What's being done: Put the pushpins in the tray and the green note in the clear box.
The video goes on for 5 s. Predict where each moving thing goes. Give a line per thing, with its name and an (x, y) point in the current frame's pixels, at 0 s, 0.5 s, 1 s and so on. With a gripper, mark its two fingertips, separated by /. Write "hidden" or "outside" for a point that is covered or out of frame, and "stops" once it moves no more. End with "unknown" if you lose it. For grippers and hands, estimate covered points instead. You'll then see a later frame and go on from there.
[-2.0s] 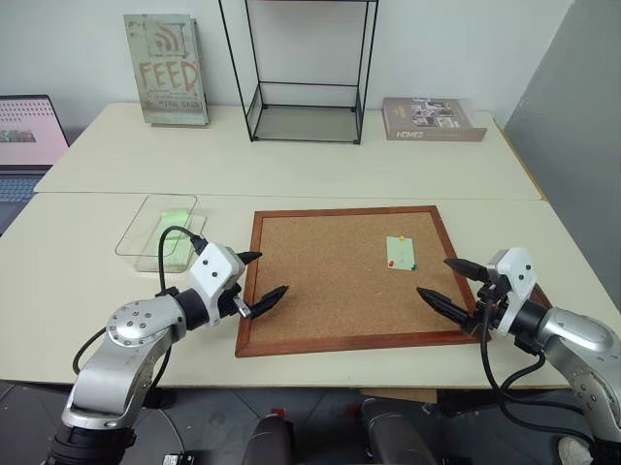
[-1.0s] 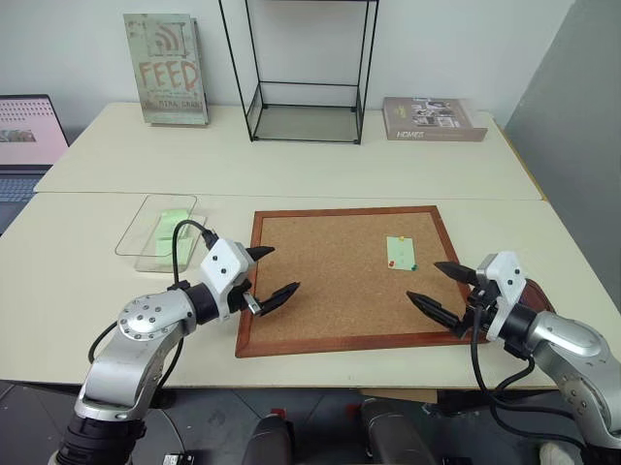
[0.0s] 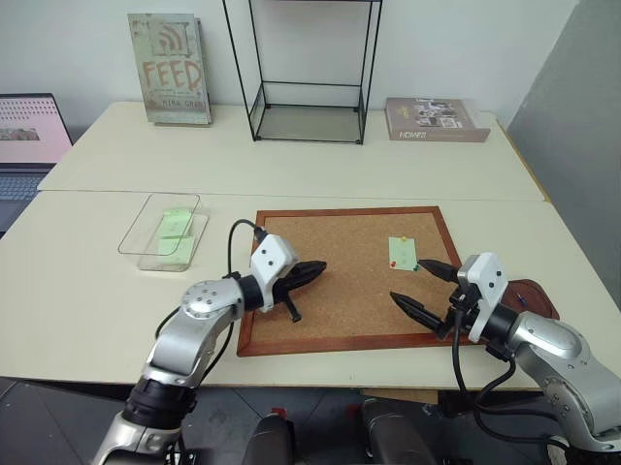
yellow pushpin: (404, 238) (406, 239) hidden hidden hidden hidden hidden hidden hidden hidden (525, 312)
left gripper: (326, 263)/(326, 265) (358, 269)/(358, 272) (357, 273)/(357, 276) (355, 277)/(355, 280) (355, 280)/(355, 283) (356, 282)/(356, 285) (354, 283)/(354, 286) (354, 286)/(354, 289) (353, 286)/(353, 289) (356, 286)/(356, 289) (358, 285)/(358, 288)
right gripper: (418, 262)/(390, 293) (418, 228)/(387, 252) (412, 227)/(391, 243) (405, 232)/(395, 240) (402, 230)/(399, 233) (426, 222)/(422, 225) (513, 265)/(510, 268) (531, 291)/(523, 297) (540, 271)/(511, 293) (441, 261)/(413, 270) (428, 260)/(402, 269)

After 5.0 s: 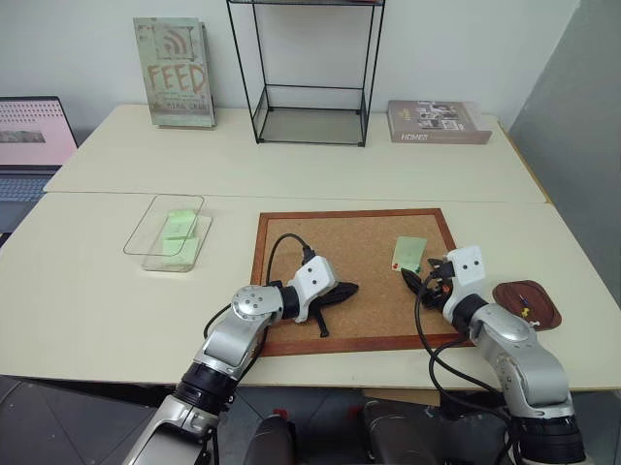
green pushpin: (418, 270) hidden hidden hidden hidden (529, 305) hidden (533, 308) (533, 308) (533, 308) hidden
green paper note: (409, 254) (409, 254) (408, 252) (412, 253) (412, 253) (412, 253) (413, 252) (415, 253) (413, 253) (412, 251) (397, 249)
left gripper: (358, 285)/(358, 288) (359, 285)/(359, 288) (359, 285)/(359, 288) (362, 286)/(362, 289) (362, 286)/(362, 289) (363, 286)/(363, 289) (363, 285)/(363, 288) (365, 283)/(365, 286) (365, 282)/(365, 285) (364, 280)/(364, 283) (363, 272)/(363, 275)
right gripper: (428, 260)/(402, 269) (418, 266)/(414, 268) (416, 254)/(412, 256) (476, 264)/(473, 266) (506, 285)/(502, 288) (534, 300)/(523, 312) (497, 267)/(469, 280) (416, 263)/(396, 274) (406, 261)/(392, 268) (401, 259)/(397, 261) (413, 249)/(410, 252)

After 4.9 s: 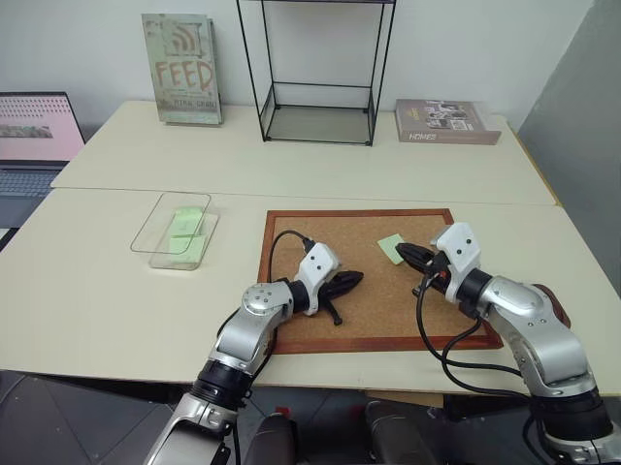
green paper note: (396, 249) (400, 250) (400, 249) (399, 249) (399, 249) (400, 249) (401, 249) (402, 248) (406, 250) (298, 211) (190, 172)
left gripper: (363, 273)/(363, 276) (362, 267)/(362, 270) (369, 275)/(369, 278) (374, 279)/(374, 282) (371, 273)/(372, 276) (375, 257)/(385, 277) (386, 255)/(395, 272) (398, 256)/(404, 266) (408, 258)/(410, 261) (299, 220)/(302, 222) (190, 182)/(194, 184)
right gripper: (399, 244)/(396, 247) (469, 268)/(465, 271) (518, 293)/(515, 295) (545, 295)/(529, 304) (572, 281)/(526, 302) (492, 270)/(461, 301) (471, 271)/(443, 304) (465, 274)/(436, 307) (461, 273)/(431, 303) (414, 246)/(392, 282) (367, 218)/(354, 262)

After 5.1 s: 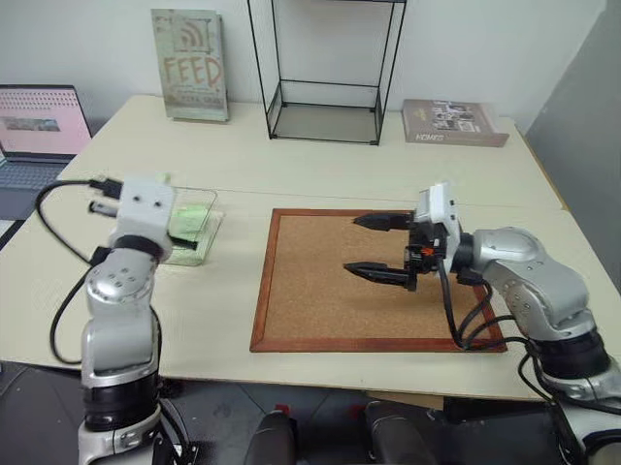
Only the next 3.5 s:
green paper note: (153, 188) (161, 202) (183, 212) (185, 218) (184, 223) (187, 224) (185, 225) hidden
left gripper: (155, 195)/(159, 197) (165, 203)/(171, 203) (178, 208)/(195, 207) (134, 213)/(202, 207) (128, 224)/(195, 222) (142, 228)/(207, 230) (137, 226)/(202, 224) (186, 202)/(240, 213)
right gripper: (352, 221)/(343, 265) (325, 224)/(320, 270) (332, 223)/(325, 269) (338, 224)/(331, 269) (339, 224)/(332, 269) (340, 225)/(333, 269) (341, 226)/(334, 270) (366, 223)/(357, 268)

